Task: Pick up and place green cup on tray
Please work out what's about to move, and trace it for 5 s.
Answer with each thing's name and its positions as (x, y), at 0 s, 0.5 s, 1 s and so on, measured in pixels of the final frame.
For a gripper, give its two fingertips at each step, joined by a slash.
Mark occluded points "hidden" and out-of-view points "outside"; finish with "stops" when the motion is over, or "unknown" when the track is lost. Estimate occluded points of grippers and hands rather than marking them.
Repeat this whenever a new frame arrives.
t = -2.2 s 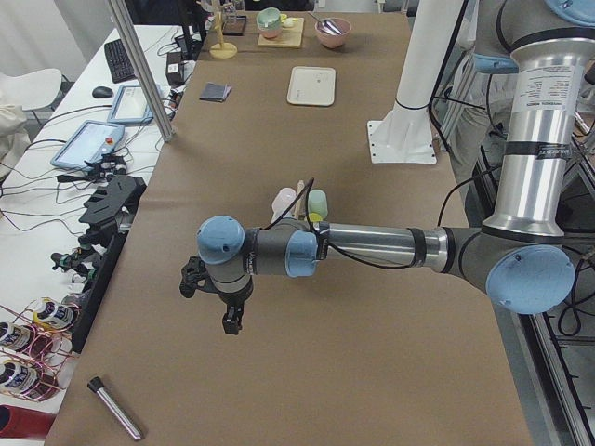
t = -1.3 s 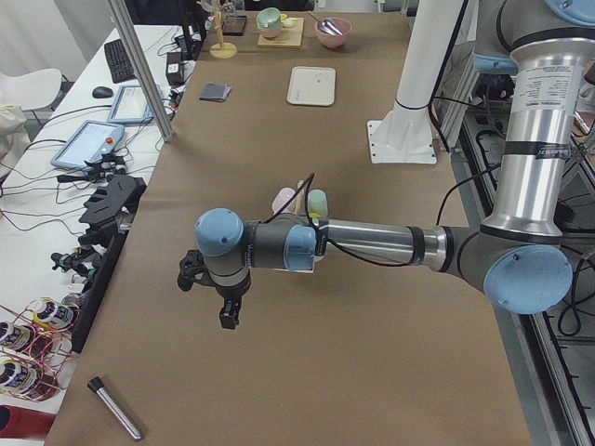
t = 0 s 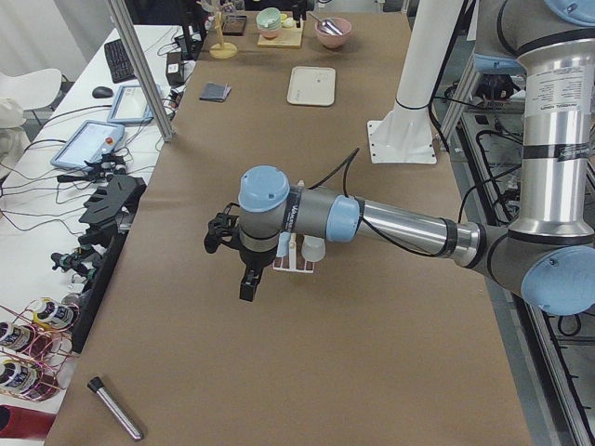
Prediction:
robot's left gripper: (254, 295)/(265, 263) (259, 289)/(270, 258) (261, 274)/(269, 244) (267, 247)/(273, 220) (277, 222)/(280, 197) (285, 204)/(286, 181) (295, 188)/(294, 165) (302, 183)/(301, 159) (308, 179)/(307, 157) (313, 172)/(311, 152) (320, 155)/(320, 138)
robot's right gripper: (302, 35)/(307, 27) (305, 49)/(307, 41) (304, 56)/(307, 47) (306, 65)/(309, 57) (309, 71)/(311, 64) (311, 71)/(312, 65) stops

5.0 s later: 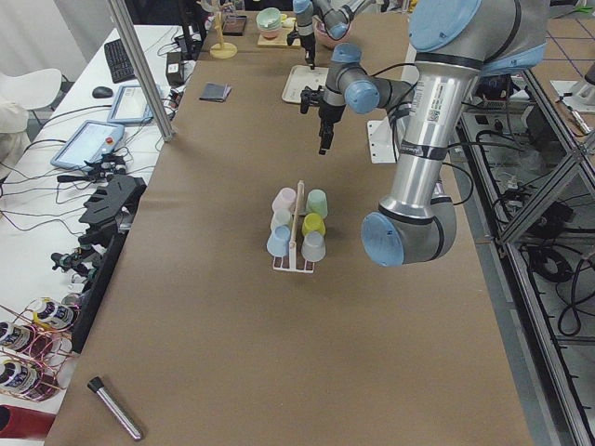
cream tray: (309, 85) (308, 85) (309, 84) (310, 83) (303, 89) (297, 94) (292, 102) (294, 117) (298, 131) (308, 142) (313, 148)
robot's left gripper: (321, 155)/(321, 138) (323, 159)/(330, 146) (331, 168)/(343, 162) (326, 168)/(344, 170) (331, 169)/(351, 179) (329, 173)/(350, 187) (328, 180)/(348, 195) (328, 184)/(347, 198) (326, 189)/(344, 203) (320, 188)/(336, 202) (314, 187)/(329, 202)
robot's right gripper: (314, 70)/(315, 69) (314, 69)/(314, 69) (314, 67)/(315, 67) (315, 62)/(315, 61) (313, 56)/(313, 56) (304, 62)/(304, 62) (294, 82)/(294, 82) (295, 98)/(295, 98) (299, 108)/(299, 108) (308, 121)/(308, 120) (314, 126)/(314, 126)

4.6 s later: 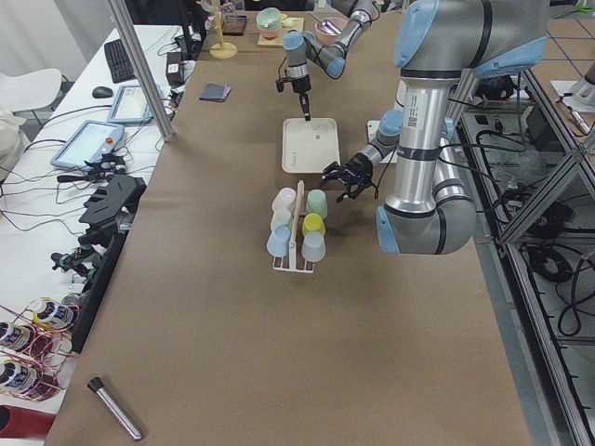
robot's left gripper: (318, 187)/(334, 201) (313, 188)/(328, 204) (312, 199)/(328, 214) (310, 202)/(325, 218) (308, 203)/(323, 217) (308, 205)/(322, 219) (307, 202)/(321, 215) (305, 201)/(318, 213) (305, 200)/(318, 212) (306, 196)/(318, 209) (306, 193)/(319, 205)
robot's right gripper: (310, 123)/(310, 122) (315, 126)/(315, 126) (315, 126)/(315, 125) (314, 126)/(315, 124) (304, 120)/(307, 113) (287, 96)/(290, 90) (277, 79)/(280, 74) (271, 65)/(274, 60) (274, 47)/(276, 40) (282, 26)/(282, 18) (295, 18)/(293, 10)

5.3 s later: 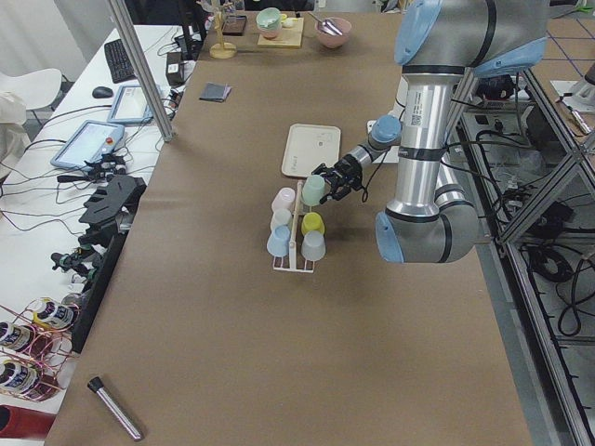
green cup: (313, 190) (315, 186) (316, 183) (316, 178) (317, 172) (312, 171) (310, 175) (307, 170) (304, 165) (302, 159) (300, 153)
robot's left gripper: (307, 190)/(319, 203) (308, 187)/(321, 199) (309, 184)/(322, 196) (311, 177)/(324, 189) (310, 173)/(324, 185) (306, 171)/(319, 184) (303, 174)/(316, 188) (298, 168)/(311, 183) (294, 163)/(307, 179) (292, 156)/(304, 172) (292, 147)/(303, 163)
robot's right gripper: (301, 18)/(298, 10) (306, 16)/(303, 8) (307, 13)/(305, 5) stops

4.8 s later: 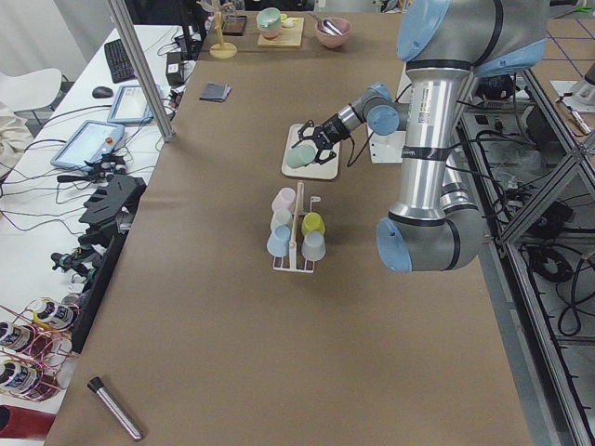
green cup: (300, 156) (300, 150) (300, 144) (300, 139) (303, 138) (307, 138) (308, 140) (308, 142) stops
robot's left gripper: (292, 152)/(304, 167) (291, 143)/(302, 158) (291, 134)/(301, 148) (294, 129)/(303, 141) (299, 122)/(309, 133) (302, 124)/(312, 132) (303, 128)/(313, 132) (302, 132)/(313, 133) (300, 135)/(311, 134) stops

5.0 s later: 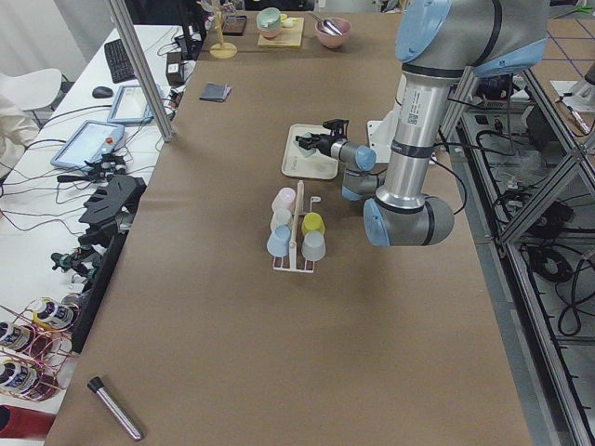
green cup: (307, 146) (307, 147) (307, 147) (304, 148) (300, 148) (297, 146) (296, 140) (296, 135) (297, 130) (301, 128) (303, 125)
robot's left gripper: (297, 137)/(308, 135) (297, 142)/(308, 139) (297, 142)/(309, 138) (296, 142)/(308, 138) (292, 142)/(304, 138) (285, 141)/(298, 137) (285, 139)/(298, 135) (285, 131)/(298, 127) (288, 122)/(301, 118) (292, 120)/(305, 116) (293, 121)/(306, 117)

